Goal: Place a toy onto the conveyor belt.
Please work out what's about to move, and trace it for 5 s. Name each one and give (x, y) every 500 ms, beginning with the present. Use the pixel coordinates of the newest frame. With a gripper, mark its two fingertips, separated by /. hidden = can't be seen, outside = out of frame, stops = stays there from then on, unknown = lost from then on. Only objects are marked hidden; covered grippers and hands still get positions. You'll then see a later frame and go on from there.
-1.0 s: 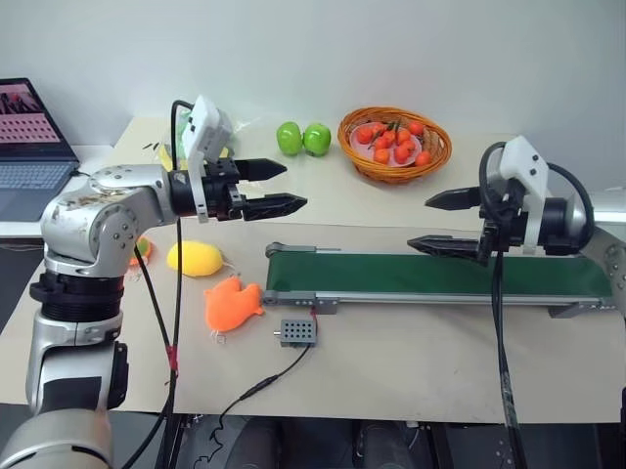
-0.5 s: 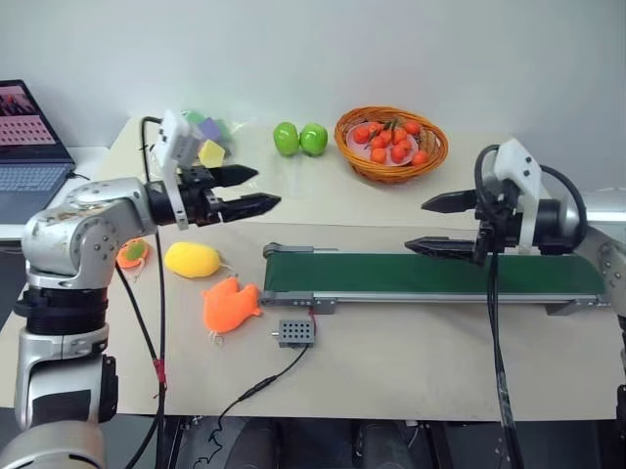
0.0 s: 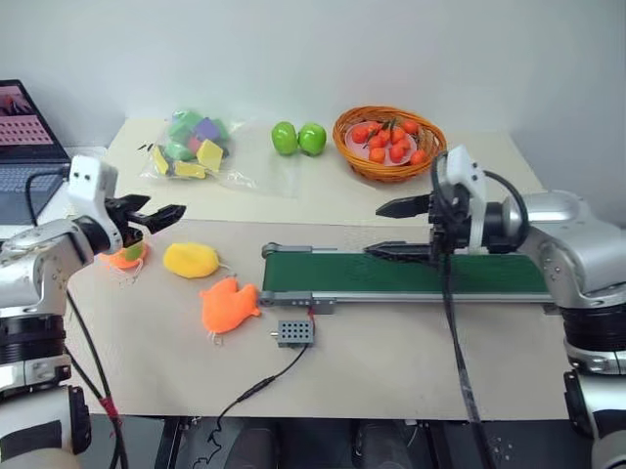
orange plush toy with face and green leaf: (125, 250) (125, 250) (122, 251) (119, 243) (117, 240) (104, 254) (103, 268) (105, 269) (107, 270) (110, 271) (104, 271)
left gripper: (152, 197)/(187, 207) (106, 238)/(111, 233) (120, 253)/(136, 257) (120, 257)/(127, 267) (117, 256)/(122, 267) (101, 286)/(106, 296) (103, 302)/(109, 312) (111, 287)/(113, 298) (114, 274)/(109, 286) (116, 261)/(106, 274) (107, 263)/(107, 276)
right gripper: (375, 212)/(363, 250) (349, 222)/(342, 262) (357, 222)/(346, 263) (369, 217)/(357, 258) (372, 216)/(358, 257) (365, 218)/(354, 258) (360, 221)/(348, 260) (358, 222)/(348, 262) (360, 221)/(349, 261) stops

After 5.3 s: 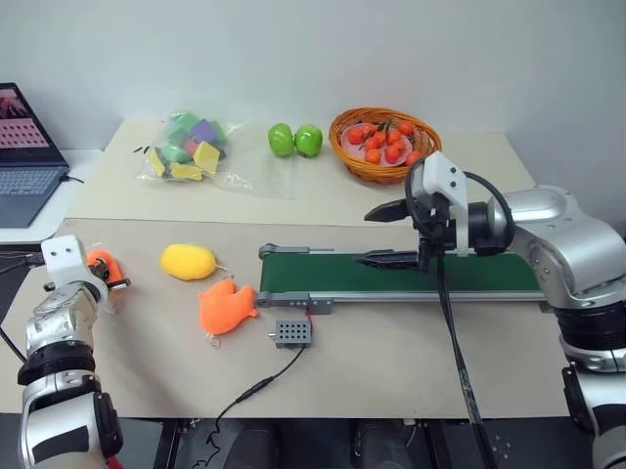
orange plush toy with face and green leaf: (101, 271) (158, 167) (235, 209) (284, 243) (290, 256) (312, 259) (369, 261) (429, 263) (488, 266) (543, 268) (592, 269)
left gripper: (102, 264)/(109, 278) (160, 160)/(165, 175) (241, 202)/(240, 213) (293, 236)/(288, 245) (301, 245)/(293, 257) (299, 226)/(291, 237) (277, 212)/(277, 232) (262, 217)/(272, 259) (272, 196)/(282, 239) (277, 179)/(290, 222) (286, 172)/(298, 216)
right gripper: (364, 218)/(352, 259) (366, 220)/(355, 259) (379, 219)/(367, 258) (388, 219)/(374, 259) (390, 221)/(375, 261) (391, 220)/(376, 260) (416, 223)/(403, 264) (450, 227)/(438, 269) (451, 217)/(436, 257) (455, 207)/(437, 248) (457, 209)/(439, 249)

